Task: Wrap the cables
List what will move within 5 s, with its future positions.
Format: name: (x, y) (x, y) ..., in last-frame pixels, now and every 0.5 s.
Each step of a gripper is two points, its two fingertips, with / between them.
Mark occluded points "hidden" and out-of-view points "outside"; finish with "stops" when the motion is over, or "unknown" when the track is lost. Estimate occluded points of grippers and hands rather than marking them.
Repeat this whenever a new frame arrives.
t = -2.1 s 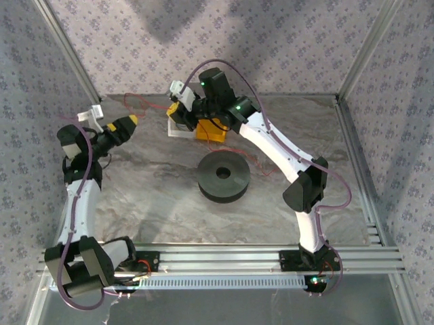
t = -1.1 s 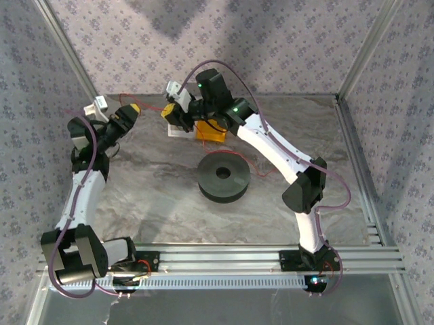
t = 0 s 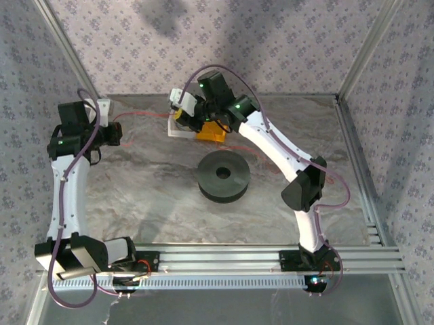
black spool: (224, 176) (224, 176) (224, 176) (224, 176) (224, 176) (224, 176) (224, 176) (224, 176) (224, 176) (231, 175) (206, 165)
red cable: (220, 142) (223, 142) (224, 145) (223, 149) (229, 153) (231, 157) (235, 154) (239, 152) (239, 151) (240, 152) (241, 154)
robot's left gripper: (118, 129)/(118, 129) (111, 133)/(112, 134) (114, 129)/(114, 129) (119, 127)/(119, 127) (120, 128)/(120, 128) (104, 130)/(125, 131) (141, 167)/(159, 167) (183, 179)/(197, 177) (203, 173)/(214, 170) (211, 169)/(213, 168) (203, 155)/(203, 155)
robot's right gripper: (177, 117)/(177, 116) (179, 117)/(179, 116) (179, 126)/(180, 112) (159, 125)/(161, 107) (151, 120)/(152, 118) (152, 120)/(152, 119) (162, 112)/(163, 112) (169, 100)/(169, 99) (169, 100)/(170, 100) (170, 102)/(171, 101) (172, 105)/(172, 104)

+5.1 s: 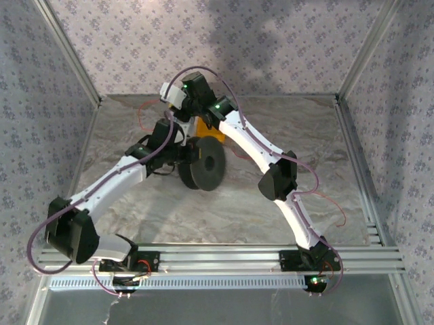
black spool: (202, 163) (168, 166) (165, 167) (164, 168) (163, 169) (163, 166) (165, 162) (165, 162) (166, 161) stops
red cable: (241, 154) (241, 156) (243, 158) (244, 163) (244, 173) (244, 173) (243, 155) (247, 152) (254, 151) (254, 144) (254, 136)
robot's left gripper: (198, 153)/(198, 153) (171, 154)/(172, 155) (167, 152)/(174, 153) (158, 139)/(173, 142) (134, 162)/(144, 162) (148, 170)/(149, 170) (150, 165)/(151, 165) (151, 165)/(151, 165) (152, 164)/(152, 164) stops
robot's right gripper: (172, 105)/(172, 104) (172, 105)/(172, 104) (173, 108)/(174, 107) (177, 109)/(178, 109) (178, 125)/(178, 124) (177, 122)/(177, 122) (172, 100)/(172, 99) (183, 100)/(183, 99) (189, 89)/(189, 88) (180, 60)/(180, 59) (190, 111)/(190, 110)

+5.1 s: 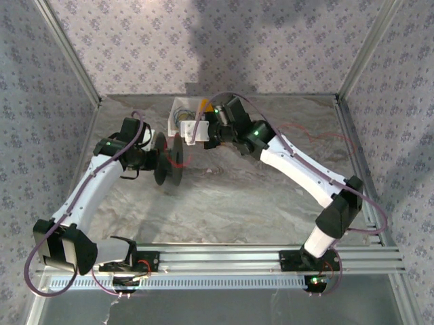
black spool: (169, 159) (170, 157) (170, 156) (170, 156) (170, 156) (171, 157) (171, 157) (172, 156) (172, 155) (172, 154) (174, 151)
red cable: (254, 134) (254, 150) (254, 158) (253, 158) (253, 161) (255, 166) (256, 168) (256, 168) (257, 170) (258, 173) (258, 175)
robot's left gripper: (155, 163)/(155, 163) (156, 160)/(156, 160) (156, 161)/(156, 161) (156, 161)/(156, 161) (155, 159)/(155, 159) (155, 159)/(156, 159) (152, 156)/(157, 155) (147, 152)/(156, 152) (152, 151)/(161, 151) (156, 153)/(164, 152) (157, 153)/(165, 152)
robot's right gripper: (191, 128)/(191, 127) (181, 134)/(181, 133) (181, 129)/(181, 129) (184, 126)/(184, 126) (185, 132)/(186, 131) (187, 133)/(188, 132) (187, 133)/(188, 132) (187, 133)/(188, 132) (187, 133)/(187, 133) (189, 136)/(190, 136) (193, 136)/(193, 135)

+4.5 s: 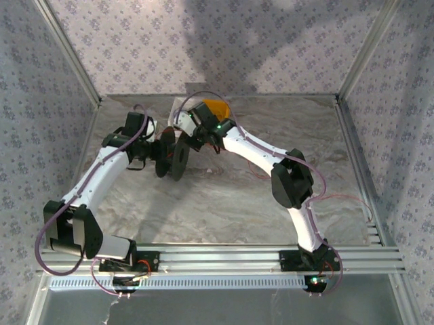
black spool: (172, 154) (174, 151) (174, 147) (176, 149) (165, 145) (156, 135) (154, 123) (153, 121) (154, 121) (154, 119) (157, 119)
red cable: (258, 173) (258, 175) (258, 176) (258, 173) (255, 163) (251, 155) (246, 152) (245, 152) (246, 151) (246, 148) (243, 135)
robot's left gripper: (156, 153)/(164, 152) (157, 153)/(165, 152) (162, 151)/(164, 151) (162, 152)/(163, 152) (146, 155)/(146, 155) (137, 135)/(138, 135) (135, 124)/(136, 125) (136, 126)/(137, 126) (135, 126)/(136, 126) (135, 124)/(137, 124) (136, 123)/(137, 123)
robot's right gripper: (189, 136)/(190, 136) (193, 136)/(193, 135) (195, 134)/(195, 133) (194, 131)/(195, 131) (179, 123)/(188, 111) (206, 110)/(220, 92) (231, 133)/(248, 117) (230, 135)/(245, 119) (233, 140)/(244, 126) (237, 155)/(246, 143) (241, 127)/(241, 127)

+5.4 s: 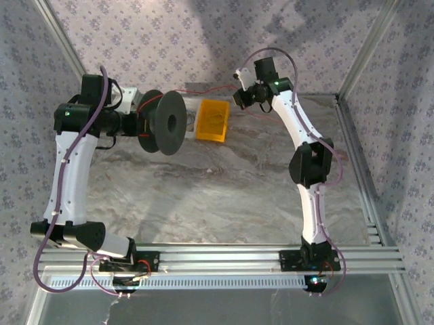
black spool: (162, 123) (162, 106) (155, 91) (149, 104) (162, 129) (172, 148) (175, 150) (175, 149) (165, 145) stops
red cable: (239, 111) (234, 120) (226, 135) (221, 141) (221, 142) (211, 139) (208, 139) (212, 138) (220, 132) (222, 137) (224, 143)
robot's left gripper: (141, 126)/(142, 126) (133, 109)/(134, 109) (130, 88)/(131, 88) (124, 97)/(125, 96) (147, 121)/(149, 121) (160, 140)/(162, 140) (166, 140)/(167, 140) (165, 139)/(166, 139) (151, 133)/(152, 133) stops
robot's right gripper: (236, 99)/(236, 98) (227, 123)/(227, 122) (220, 135)/(220, 134) (192, 157)/(193, 156) (179, 144)/(179, 143) (183, 133)/(183, 132) (194, 124)/(195, 122) (202, 128)/(208, 120) (221, 131)/(231, 121) (233, 135)/(245, 123) (243, 141)/(254, 131)

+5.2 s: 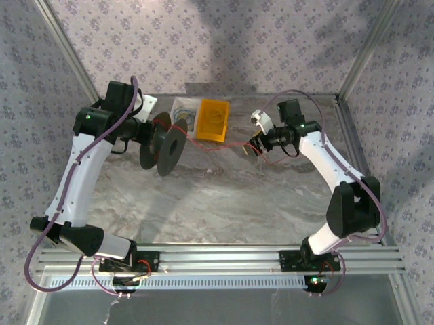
black spool: (163, 144) (164, 144) (165, 144) (169, 146) (171, 140) (170, 115) (163, 114) (169, 127) (173, 147) (168, 136) (175, 112)
red cable: (225, 145) (222, 158) (227, 146) (230, 136) (230, 132) (214, 145) (192, 163) (190, 164) (161, 198) (158, 193) (174, 176)
robot's left gripper: (150, 132)/(151, 132) (150, 132)/(151, 132) (151, 132)/(152, 132) (152, 131)/(153, 131) (157, 134)/(158, 135) (147, 107)/(148, 106) (139, 109)/(140, 108) (156, 120)/(157, 120) (164, 138)/(165, 139) (152, 125)/(153, 125) (158, 106)/(159, 106)
robot's right gripper: (244, 147)/(255, 137) (252, 134)/(262, 126) (242, 159)/(250, 149) (248, 157)/(248, 156) (258, 118)/(258, 118) (227, 157)/(227, 157) (196, 180)/(196, 180) (184, 148)/(184, 148) (212, 110)/(212, 110) (202, 173)/(216, 160) (184, 188)/(200, 178)

